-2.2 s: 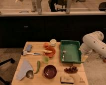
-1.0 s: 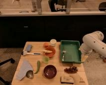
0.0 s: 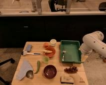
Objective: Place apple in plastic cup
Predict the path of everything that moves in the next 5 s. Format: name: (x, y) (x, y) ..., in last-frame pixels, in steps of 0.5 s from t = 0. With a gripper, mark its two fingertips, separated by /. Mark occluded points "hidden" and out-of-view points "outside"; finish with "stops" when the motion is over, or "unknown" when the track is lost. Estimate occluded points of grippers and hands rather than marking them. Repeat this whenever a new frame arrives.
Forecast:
robot's right gripper: (82, 62)/(79, 50) (82, 62)/(79, 50) (82, 62)/(79, 50) (82, 62)/(79, 50) (82, 62)/(79, 50) (82, 62)/(79, 50) (79, 61)/(75, 49) (76, 60)/(71, 48) (70, 59)/(66, 47) (66, 56)/(61, 45) (66, 56)/(61, 45)

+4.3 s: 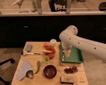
robot's right gripper: (67, 57)/(62, 46) (66, 56)/(61, 45) (66, 56)/(61, 45) (62, 54)/(57, 43) (57, 51)/(52, 42) (55, 51)/(50, 42) (54, 52)/(49, 43) (54, 53)/(50, 43) (54, 53)/(50, 43) (52, 51)/(49, 41) (49, 49)/(46, 39)

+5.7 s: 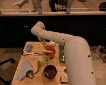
robot's right gripper: (45, 47)/(42, 38) (44, 47)/(43, 39) (44, 48)/(46, 40) (44, 48)/(47, 40) (45, 48)/(47, 41) (44, 47)/(47, 41) (42, 46)/(45, 40) (39, 47)/(43, 40) (39, 48)/(42, 41) (40, 48)/(44, 41) (42, 47)/(46, 42)

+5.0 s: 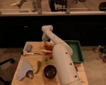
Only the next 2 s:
robot's right gripper: (42, 47)/(46, 42) (44, 47)/(47, 42) (43, 48)/(45, 44) (44, 46)/(44, 45) (44, 44)/(44, 43)

